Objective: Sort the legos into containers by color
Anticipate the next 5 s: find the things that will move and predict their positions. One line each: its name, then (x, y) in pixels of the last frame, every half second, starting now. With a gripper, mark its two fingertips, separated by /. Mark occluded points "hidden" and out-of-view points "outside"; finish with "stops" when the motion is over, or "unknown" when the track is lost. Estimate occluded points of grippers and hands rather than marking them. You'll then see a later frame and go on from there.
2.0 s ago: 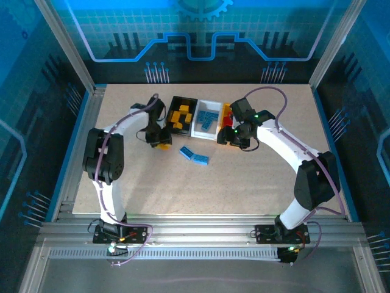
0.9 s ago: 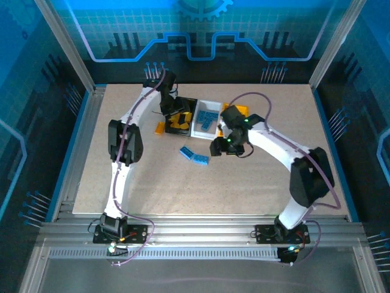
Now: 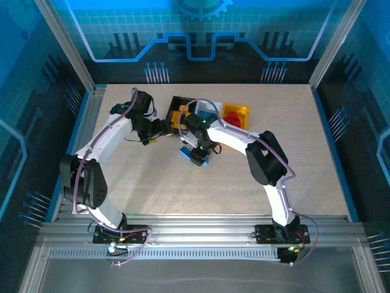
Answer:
blue lego brick: (200, 159) (200, 159) (210, 165) (211, 147) (210, 122) (205, 122) (204, 123) hidden hidden (204, 123) hidden
blue lego brick: (187, 153) (187, 153) (187, 153) (187, 153) (187, 153) (187, 153) (187, 153) (187, 153) (187, 153) (191, 147) (202, 131)
robot's left gripper: (156, 140)/(169, 134) (154, 139)/(168, 133) (155, 139)/(169, 132) (156, 141)/(170, 133) (153, 145)/(167, 137) (149, 144)/(162, 136) (150, 144)/(164, 135) (150, 148)/(164, 139) (145, 149)/(158, 139) (144, 148)/(157, 138) (142, 146)/(156, 137)
robot's right gripper: (199, 162)/(207, 151) (200, 163)/(206, 155) (210, 169)/(214, 165) (214, 125)/(219, 126) (206, 111)/(211, 115) (205, 112)/(213, 117) (193, 127)/(204, 129) (181, 149)/(191, 143) (185, 157)/(194, 150) (187, 157)/(191, 153) (208, 120)/(213, 121)

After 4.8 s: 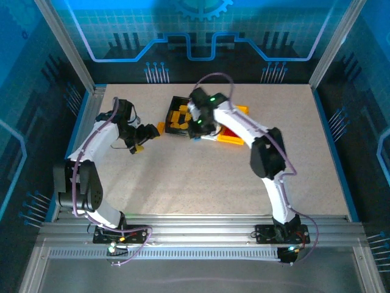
blue lego brick: (196, 136) (212, 123) (211, 122) (209, 120) (209, 119) (209, 119) (209, 118) (209, 117) stops
robot's left gripper: (144, 148)/(157, 138) (141, 145)/(159, 140) (142, 147)/(163, 142) (147, 145)/(168, 142) (147, 145)/(168, 143) (147, 145)/(168, 143) (148, 150)/(168, 147) (154, 156)/(173, 150) (149, 150)/(168, 142) (143, 123)/(160, 115) (148, 123)/(164, 119)
robot's right gripper: (192, 138)/(197, 136) (209, 122)/(214, 123) (208, 122)/(212, 124) (206, 119)/(210, 121) (205, 116)/(210, 118) (202, 113)/(211, 117) (204, 116)/(214, 120) (204, 155)/(216, 154) (206, 166)/(217, 165) (206, 163)/(217, 162) (204, 159)/(216, 159)

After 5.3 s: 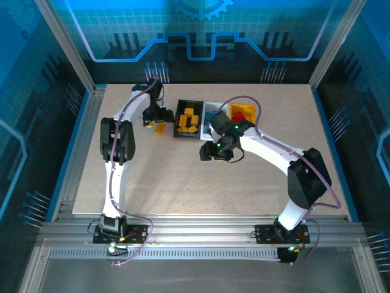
yellow lego brick: (160, 128) (158, 129) (155, 132) (157, 134) (170, 129) (190, 112) (191, 114) (190, 118) (190, 122) stops
robot's left gripper: (153, 126)/(169, 124) (152, 130)/(164, 129) (152, 133)/(159, 132) (153, 145)/(159, 143) (172, 128)/(176, 124) (194, 112)/(198, 107) (192, 115)/(198, 109) (191, 117)/(198, 109) (184, 109)/(193, 101) (161, 125)/(179, 117) (144, 123)/(163, 118)
robot's right gripper: (203, 159)/(215, 159) (203, 159)/(215, 159) (201, 160)/(213, 160) (199, 156)/(210, 155) (219, 152)/(230, 154) (235, 152)/(246, 156) (247, 158)/(258, 163) (247, 159)/(257, 164) (246, 159)/(257, 164) (247, 143)/(262, 149) (253, 127)/(275, 127)

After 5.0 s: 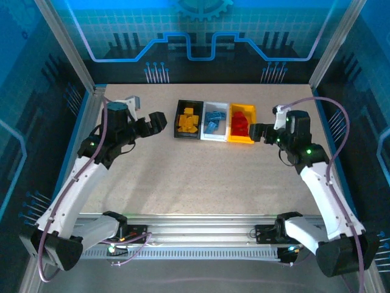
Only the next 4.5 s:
robot's left gripper: (143, 123)/(163, 118) (128, 137)/(149, 132) (123, 137)/(146, 132) (119, 137)/(141, 132) (114, 138)/(135, 133) (121, 135)/(142, 132) (126, 136)/(146, 135) stops
robot's right gripper: (253, 127)/(275, 126) (256, 131)/(278, 128) (252, 137)/(272, 134) (251, 135)/(271, 132) (251, 135)/(271, 131) (251, 134)/(271, 131) (251, 135)/(271, 131) (249, 141)/(268, 137) (250, 138)/(270, 134) (250, 138)/(270, 134)

